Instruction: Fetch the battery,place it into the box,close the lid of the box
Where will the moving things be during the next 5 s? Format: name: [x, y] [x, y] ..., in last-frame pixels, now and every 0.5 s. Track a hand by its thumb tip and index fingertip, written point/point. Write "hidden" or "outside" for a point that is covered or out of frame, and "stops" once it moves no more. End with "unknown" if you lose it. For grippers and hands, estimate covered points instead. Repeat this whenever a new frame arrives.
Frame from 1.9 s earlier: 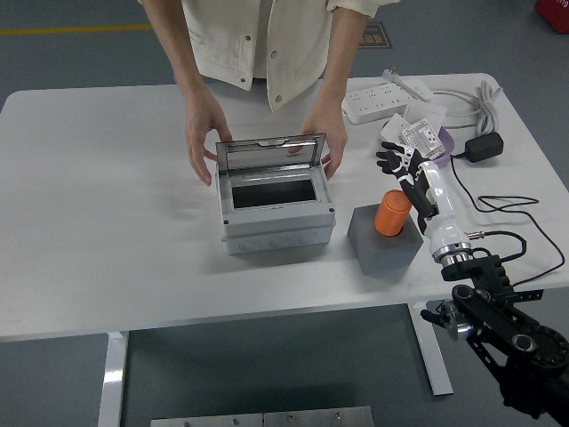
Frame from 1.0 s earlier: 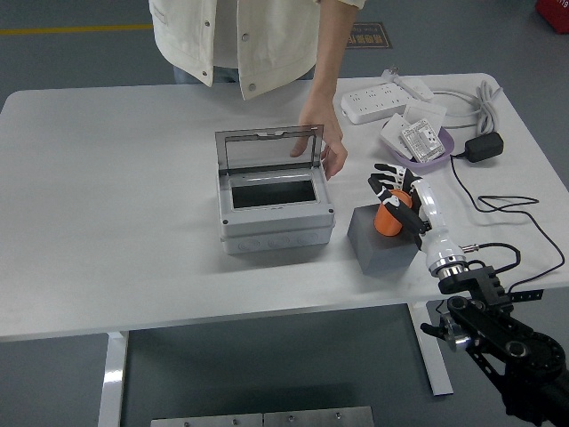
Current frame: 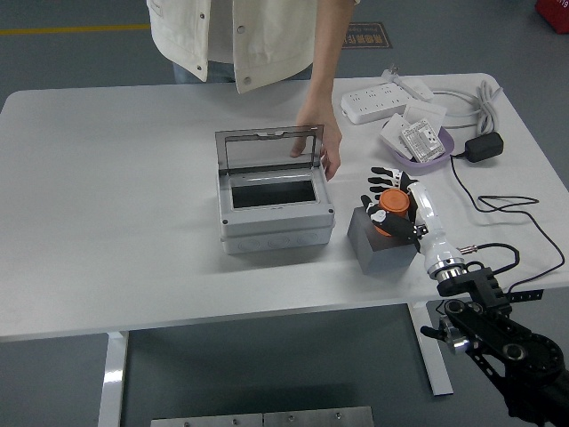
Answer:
orange cylindrical battery: [390, 215] [389, 216] [385, 218] [388, 212] [387, 197] [365, 191] [321, 161] [289, 156] [284, 168] [280, 175] [265, 186]
robot hand: [363, 197]/[371, 169] [365, 199]/[368, 179] [364, 202]/[363, 184] [366, 197]/[364, 181] [365, 189]/[362, 172] [336, 186]/[331, 172] [293, 174]/[284, 155] [269, 170]/[258, 153] [262, 183]/[253, 165] [257, 190]/[249, 172] [238, 194]/[239, 161]
human hand on the left: outside outside outside outside [229, 145]/[199, 185] [233, 165]/[212, 190] stops

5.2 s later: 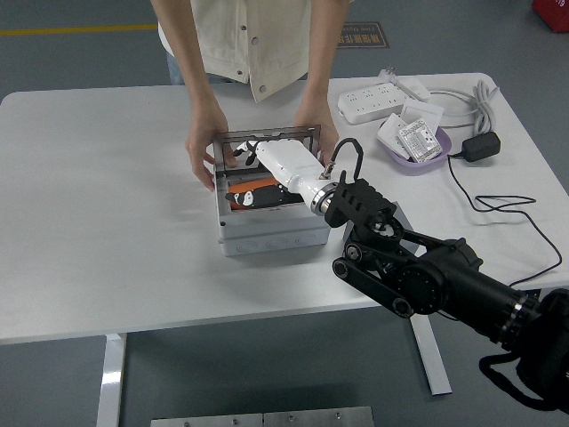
orange cylindrical battery: [255, 193] [271, 209] hidden hidden hidden hidden hidden hidden [283, 225] stops
transparent hinged lid: [266, 150] [266, 151] [266, 154] [266, 156] [267, 166] [271, 187] [271, 189] [270, 183] [258, 114] [249, 35] [223, 20]
light grey box cover: [272, 200] [272, 200] [272, 200] [272, 200] [272, 200] [272, 200] [272, 200] [272, 195] [257, 129] [240, 60] [202, 50]
robot hand: [226, 197]/[234, 153] [213, 175]/[224, 132] [219, 158]/[234, 119] [236, 155]/[251, 119] [245, 178]/[257, 141] [262, 204]/[272, 170] [285, 173]/[296, 142] [348, 149]/[349, 117] [413, 169]/[395, 134] [418, 187]/[394, 155] [414, 191]/[390, 159]
human hand on the left: [234, 165]/[212, 189] [233, 165]/[212, 189] [233, 165]/[212, 189] [234, 165]/[212, 189] [234, 165]/[212, 189] [234, 165]/[212, 189] [234, 165]/[212, 190] [230, 162]/[211, 195] [207, 104]/[192, 139] [185, 34]/[173, 59] [157, 24]/[154, 42]
human hand on the right: [291, 157]/[325, 181] [291, 157]/[325, 181] [291, 157]/[325, 181] [291, 157]/[325, 181] [291, 157]/[325, 181] [291, 157]/[325, 181] [291, 157]/[325, 181] [292, 151]/[326, 183] [285, 97]/[318, 141] [263, 32]/[277, 64] [266, 84]/[265, 105]

